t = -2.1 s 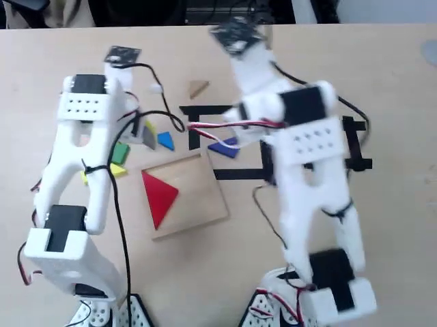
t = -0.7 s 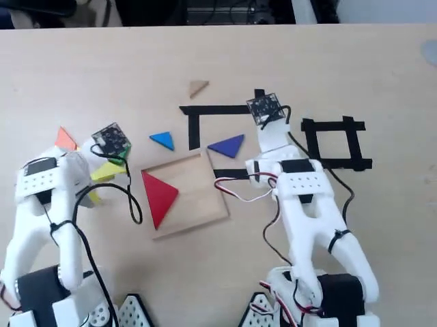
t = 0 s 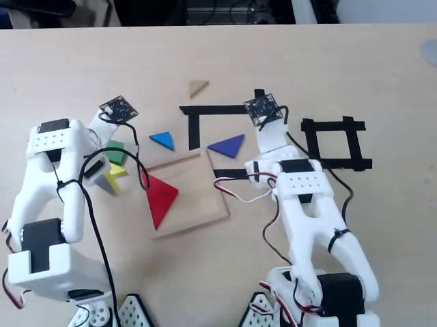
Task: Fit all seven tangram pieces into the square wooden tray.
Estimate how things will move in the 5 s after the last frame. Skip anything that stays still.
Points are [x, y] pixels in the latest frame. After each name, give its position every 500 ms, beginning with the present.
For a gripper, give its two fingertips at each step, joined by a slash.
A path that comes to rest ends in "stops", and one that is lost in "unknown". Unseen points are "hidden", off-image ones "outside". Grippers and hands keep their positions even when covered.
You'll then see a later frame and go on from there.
large yellow triangle: [96, 166] [96, 166] [96, 166] [96, 166] [102, 208] [102, 208] [103, 207] stops
left gripper: [117, 194]/[81, 172] [116, 194]/[81, 172] [118, 176]/[79, 164] [119, 167]/[77, 161] [102, 227]/[72, 201] [85, 219]/[48, 198] [93, 223]/[60, 198] [101, 219]/[70, 196] [109, 206]/[76, 191] [74, 198]/[62, 191] [74, 183]/[65, 177]
right gripper: [269, 187]/[280, 185] [269, 187]/[280, 185] [269, 187]/[280, 185] [269, 187]/[280, 185] [269, 187]/[280, 185] [265, 187]/[276, 185] [254, 184]/[264, 180] [244, 182]/[255, 178] [237, 184]/[247, 179] stops

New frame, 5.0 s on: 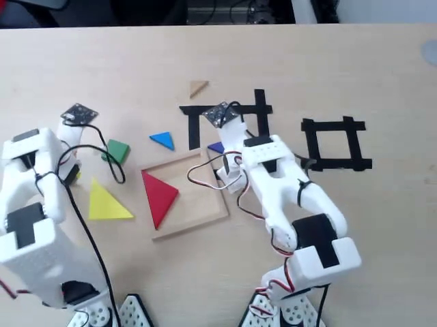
large yellow triangle: [105, 205] [109, 212] [113, 219] [113, 220] [113, 220] [123, 211] [131, 204] [131, 201] [130, 198] [129, 196] [129, 194]
left gripper: [74, 183]/[65, 177] [86, 174]/[75, 169] [97, 165]/[85, 160] [98, 196]/[86, 190] [96, 238]/[83, 230] [105, 229]/[94, 222] [113, 221]/[104, 215] [116, 218]/[107, 211] [112, 216]/[102, 208] [104, 214]/[91, 205] [103, 212]/[91, 202]

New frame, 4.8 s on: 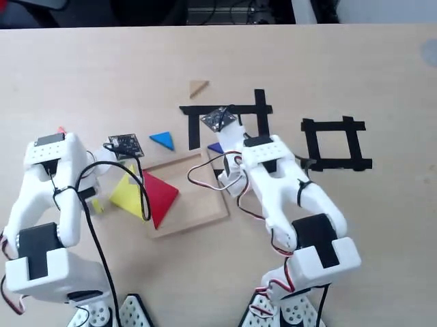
large yellow triangle: [128, 195] [129, 193] [134, 192] [142, 192] [143, 185] [141, 178] [127, 174] [127, 174] [130, 175] [131, 180] [130, 183]
square wooden tray: [181, 193] [181, 193] [186, 192] [194, 190] [196, 186] [193, 182] stops
large red triangle: [159, 197] [159, 197] [164, 195] [171, 193] [172, 186] [170, 179] [167, 178] stops
left gripper: [99, 213]/[85, 203] [109, 209]/[100, 201] [117, 206]/[110, 198] [125, 204]/[118, 196] [128, 195]/[122, 187] [137, 189]/[131, 180] [132, 189]/[127, 181] [115, 182]/[108, 175] [120, 181]/[113, 173] [109, 194]/[101, 186] [102, 203]/[95, 195]

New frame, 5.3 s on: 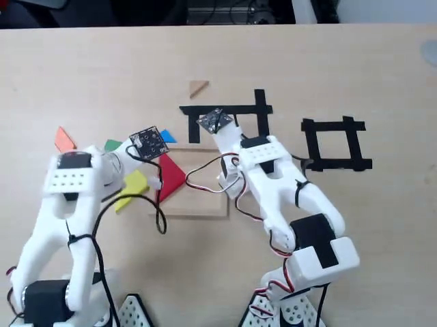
large yellow triangle: [130, 183] [128, 181] [124, 177] [124, 176] [129, 178] [130, 198] [130, 222] [130, 247] [130, 247] [130, 246] [129, 241]
square wooden tray: [190, 181] [190, 181] [190, 181] [190, 181] [190, 181] [190, 184] [190, 188] [189, 191] stops
large red triangle: [167, 178] [167, 178] [167, 178] [167, 178] [167, 178] [166, 182] [166, 187] [166, 193] stops
green square piece: [116, 153] [114, 152] hidden hidden hidden hidden hidden hidden hidden [98, 150] [98, 150]
left gripper: [115, 199]/[108, 191] [121, 193]/[114, 185] [119, 185]/[110, 178] [121, 182]/[112, 175] [129, 181]/[121, 175] [136, 182]/[127, 176] [141, 184]/[132, 178] [147, 186]/[137, 180] [119, 193]/[109, 185] [131, 242]/[125, 233] [132, 245]/[126, 236]

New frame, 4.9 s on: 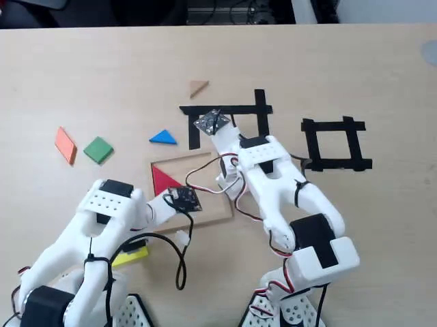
large yellow triangle: [130, 244] [125, 228] [127, 230] [127, 230] hidden hidden [130, 202] [128, 191] [128, 191] [126, 190] [125, 188]
left gripper: [135, 250]/[129, 241] [121, 225]/[114, 217] [119, 194]/[111, 186] [132, 231]/[124, 223] [138, 251]/[131, 243] [137, 242]/[130, 234] [145, 206]/[135, 200] [145, 173]/[135, 168] [107, 196]/[98, 190] [122, 200]/[113, 193] [124, 199]/[116, 192]
right gripper: [234, 191]/[244, 186] [234, 191]/[244, 186] [234, 191]/[244, 186] [234, 191]/[244, 186] [234, 191]/[244, 186] [234, 191]/[244, 186] [234, 191]/[244, 186] [234, 191]/[244, 186] [234, 191]/[244, 186] [231, 197]/[242, 192] [230, 200]/[240, 194]

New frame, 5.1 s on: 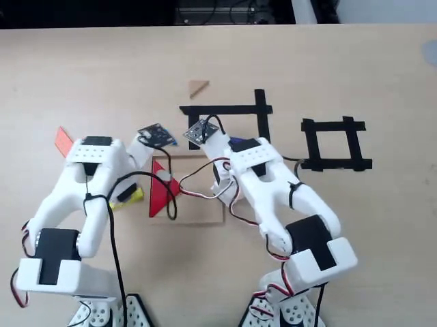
large yellow triangle: [125, 187] [128, 179] [128, 180] [130, 187] [130, 196] [130, 196] [130, 196] [122, 181] [113, 166] [110, 173] [107, 180]
left gripper: [124, 198]/[115, 191] [130, 181]/[121, 174] [108, 179]/[98, 174] [127, 183]/[117, 177] [126, 193]/[116, 187] [119, 211]/[110, 205] [113, 222]/[104, 216] [108, 188]/[99, 183] [103, 155]/[94, 150] [121, 171]/[111, 168] [138, 187]/[128, 185]

